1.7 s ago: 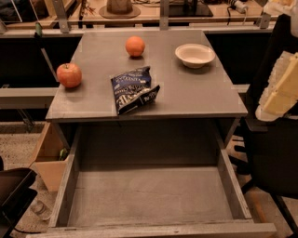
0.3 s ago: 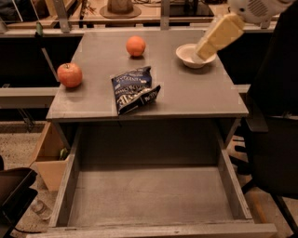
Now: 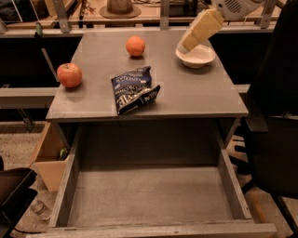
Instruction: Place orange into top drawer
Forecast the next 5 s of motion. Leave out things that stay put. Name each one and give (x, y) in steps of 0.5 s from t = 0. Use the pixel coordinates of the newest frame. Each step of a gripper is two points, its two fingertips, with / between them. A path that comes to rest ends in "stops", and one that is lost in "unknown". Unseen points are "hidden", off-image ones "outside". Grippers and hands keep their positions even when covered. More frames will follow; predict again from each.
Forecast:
robot gripper with yellow fingers: (182, 49)/(194, 28) (179, 49)/(192, 29) (171, 43)/(182, 26) (159, 35)/(169, 22) (151, 27)/(160, 18) (145, 27)/(154, 19) (140, 34)/(148, 25) (135, 41)/(143, 32) (131, 46)/(139, 36) (126, 49)/(134, 38) (123, 50)/(131, 39)

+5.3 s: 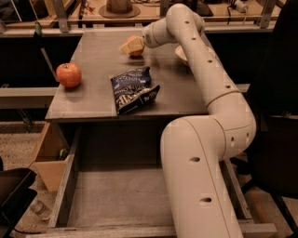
robot gripper with yellow fingers: (121, 51)/(129, 40) (122, 52)/(130, 41) (125, 50)/(130, 42) (124, 50)/(129, 42) (123, 50)/(129, 42) (124, 50)/(129, 42) (124, 50)/(129, 42) (131, 26)/(136, 21) (137, 1)/(142, 0) outside (144, 3)/(152, 0)

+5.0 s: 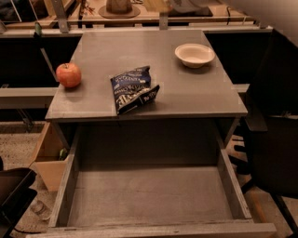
orange: hidden (165, 30) (178, 65) (202, 97) (207, 112) (203, 119) (199, 126) (189, 145) (178, 163) (166, 163) (155, 166)
robot gripper with yellow fingers: (144, 3)/(152, 0) (149, 46)/(156, 30) (162, 80)/(169, 62) (186, 108)/(193, 92) (192, 122)/(198, 107) (188, 128)/(195, 113) (184, 135)/(191, 120) (175, 154)/(181, 139) (165, 174)/(170, 157) (155, 173)/(159, 158) (145, 176)/(149, 161)

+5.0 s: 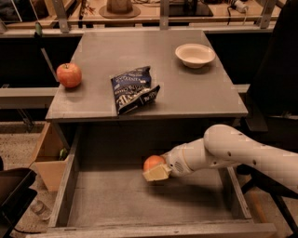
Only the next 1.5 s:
orange: (155, 166) (152, 169) (150, 171) (148, 173)
robot gripper with yellow fingers: (145, 176)/(149, 161) (143, 178)/(146, 164) (140, 181)/(144, 166) (139, 183)/(142, 168)

